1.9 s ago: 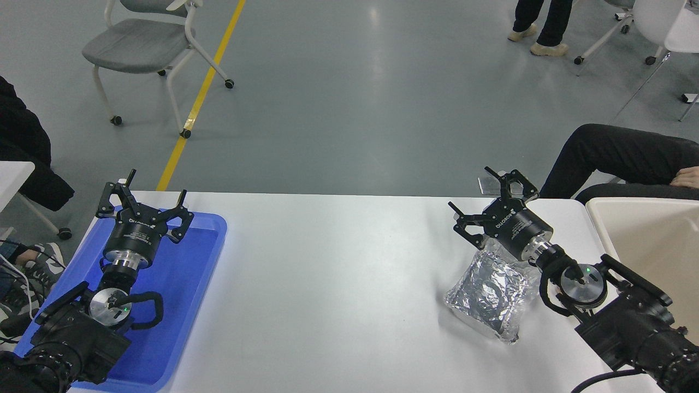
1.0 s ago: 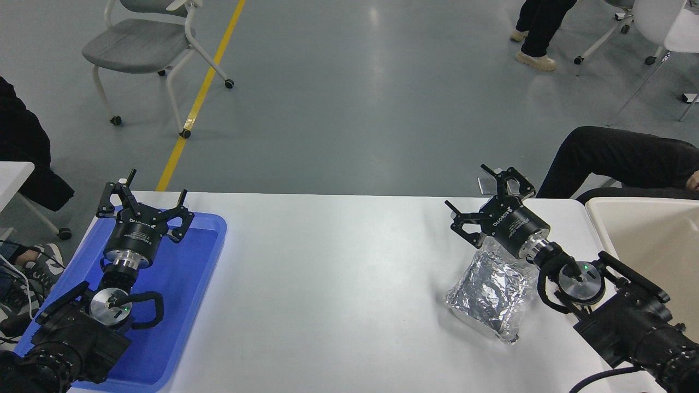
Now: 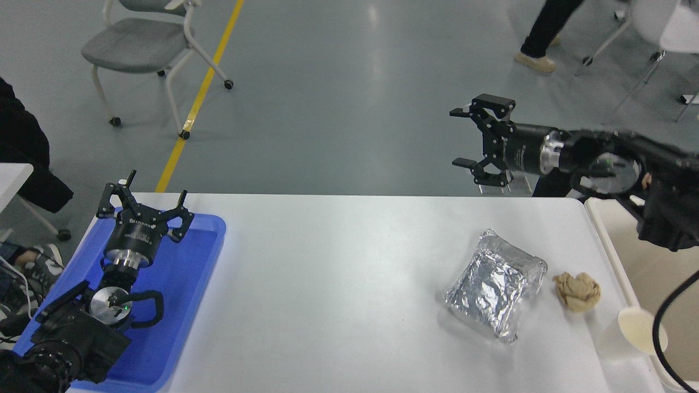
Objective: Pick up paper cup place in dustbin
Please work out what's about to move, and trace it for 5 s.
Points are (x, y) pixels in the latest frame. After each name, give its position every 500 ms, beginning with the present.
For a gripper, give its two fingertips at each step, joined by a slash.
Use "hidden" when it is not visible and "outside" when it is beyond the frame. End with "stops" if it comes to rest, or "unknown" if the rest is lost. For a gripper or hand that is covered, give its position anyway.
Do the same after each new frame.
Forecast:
robot's right gripper: (447, 117)/(454, 162) (439, 160)/(477, 182) (463, 230)/(510, 222) (495, 248)/(551, 242) (521, 244)/(583, 242) (560, 247)/(626, 245) (646, 295)/outside (648, 315)/outside (649, 325)/outside (652, 332)/(691, 332) (661, 334)/(661, 334)

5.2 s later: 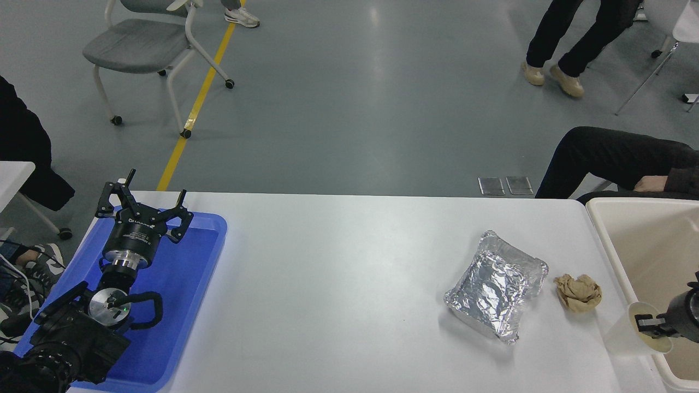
white paper cup: (638, 331) (648, 307) (663, 259) (671, 228) (676, 229) hidden hidden (678, 274) (660, 284) hidden hidden
robot's right gripper: (659, 333)/(659, 333) (669, 310)/(669, 310) (693, 256)/(693, 256) outside outside outside outside outside (659, 280)/outside (642, 266)/(696, 278) (600, 242)/(652, 245)

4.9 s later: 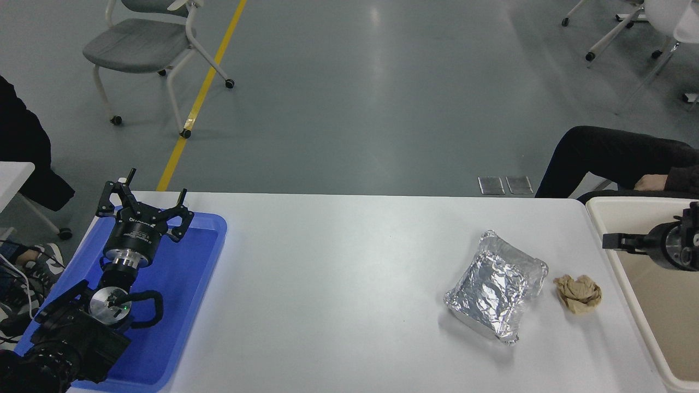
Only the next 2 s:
robot's right gripper: (618, 245)/(670, 252) (559, 217)/(609, 213) (520, 208)/(573, 197) (503, 207)/(560, 195) (517, 233)/(579, 221)

